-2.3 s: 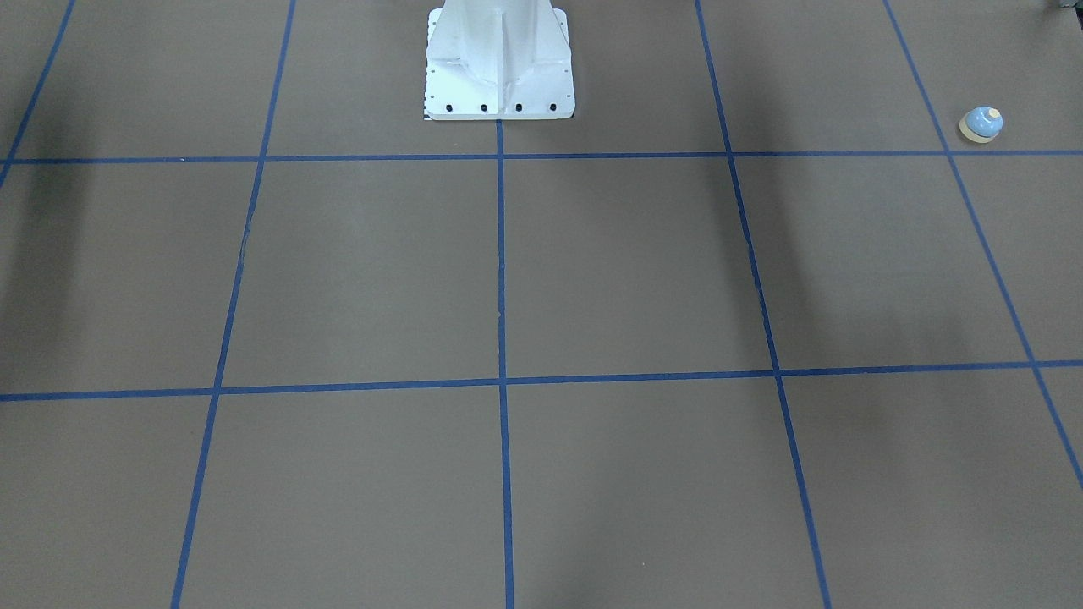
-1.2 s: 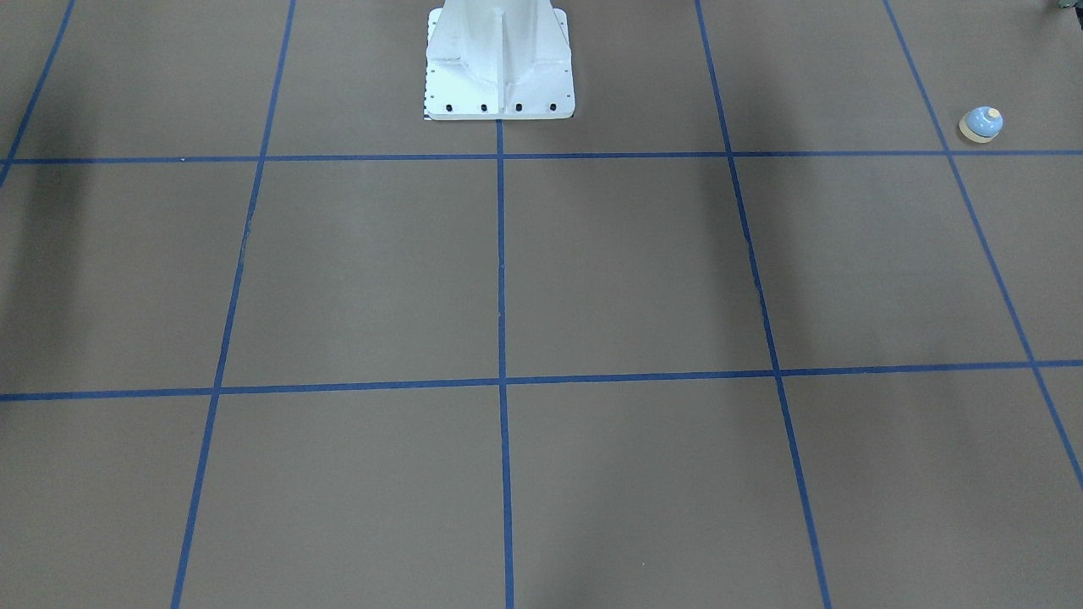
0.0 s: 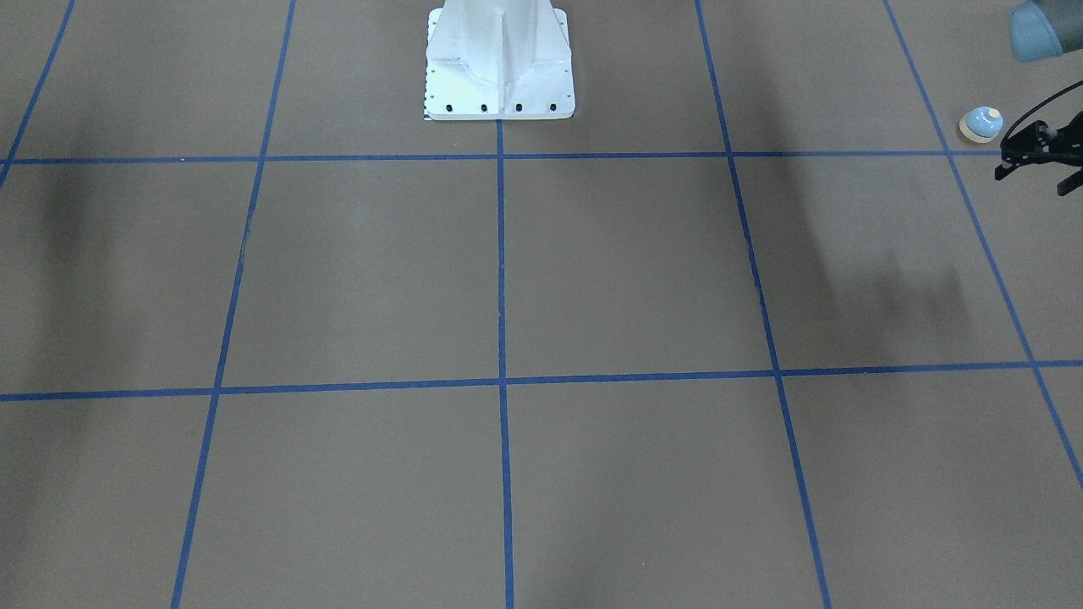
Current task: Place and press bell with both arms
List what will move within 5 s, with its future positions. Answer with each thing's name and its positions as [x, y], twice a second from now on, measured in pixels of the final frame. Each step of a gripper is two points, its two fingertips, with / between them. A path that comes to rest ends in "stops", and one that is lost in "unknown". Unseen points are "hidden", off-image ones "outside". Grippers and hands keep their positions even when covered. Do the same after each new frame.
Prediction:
small blue bell: [981, 124] [981, 124] [981, 124] [981, 124] [981, 124] [981, 124] [981, 124] [967, 129] [950, 135] [905, 178] [863, 218]
robot's left gripper: [1057, 193]/[999, 178] [1042, 138]/[989, 128] [1034, 122]/[984, 112] [1019, 117]/[972, 106] [1010, 119]/[965, 107] [1005, 128]/[960, 116] [997, 128]/[961, 118] [991, 127]/[959, 117] [963, 138]/[929, 129] [915, 190]/[879, 181] [843, 240]/[803, 231]

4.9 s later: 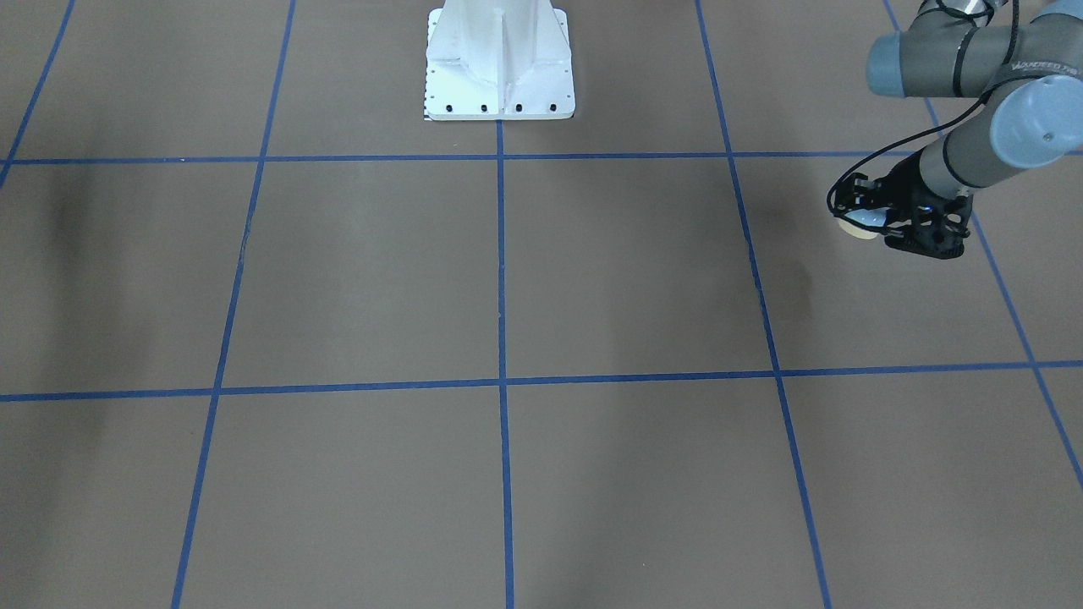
small blue bell: [863, 218] hidden hidden hidden [501, 352] stops
robot's left gripper: [853, 235]/[813, 226] [710, 272]/[667, 269] [579, 311]/[536, 311] [538, 325]/[496, 327] [527, 331]/[485, 332] [533, 334]/[472, 334] [603, 353]/[535, 352] [802, 335]/[731, 323] [1026, 270]/[950, 250] outside outside
robot's right gripper: outside outside outside outside outside outside [5, 279]/outside [99, 289]/[20, 314] [254, 292]/[177, 314] [395, 300]/[318, 317] [491, 322]/[431, 332]

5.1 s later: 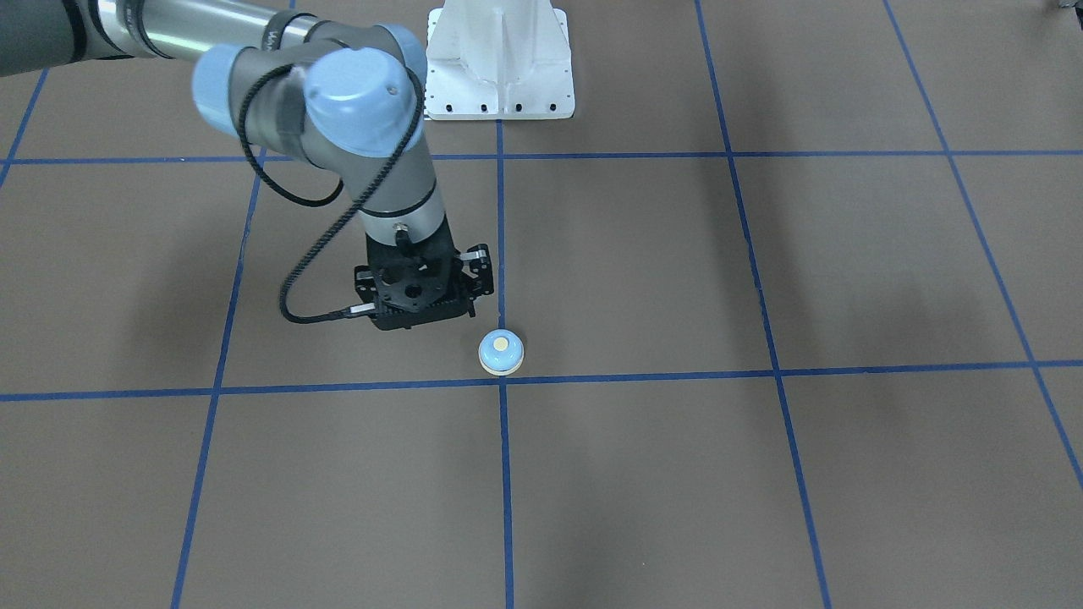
robot's right gripper: [496, 322]/[444, 331] [505, 339]/[505, 339] [515, 355]/[515, 355] [518, 358]/[518, 358] [515, 358]/[515, 358] [516, 358]/[516, 358] [511, 372]/[511, 372] [457, 400]/[414, 405] [288, 402]/[209, 418] [47, 347]/outside outside

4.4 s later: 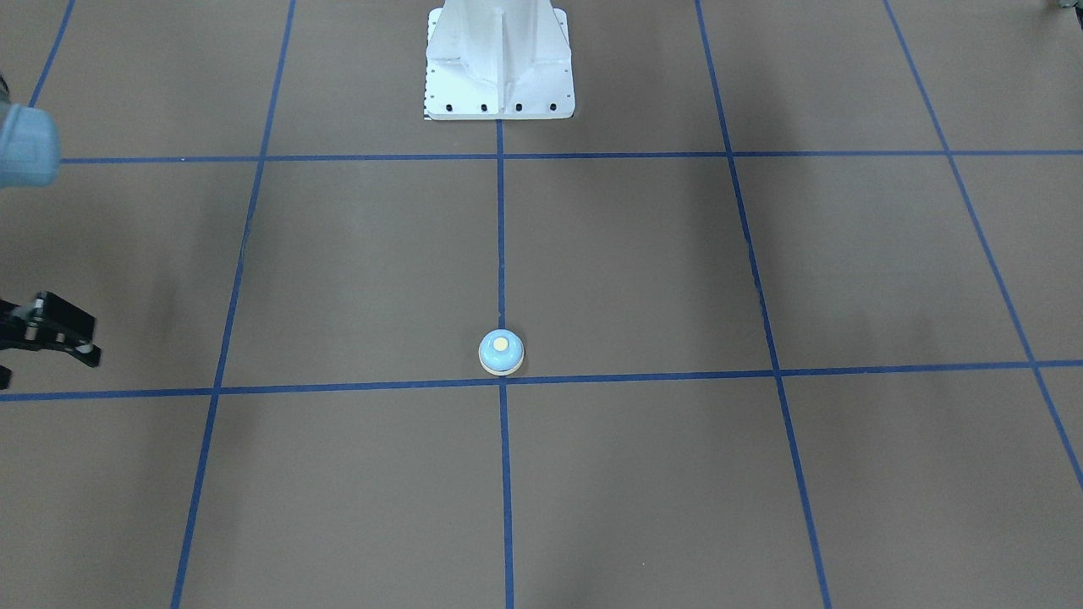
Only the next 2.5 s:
robot's right gripper: [84, 361]/[3, 380] outside outside outside stops

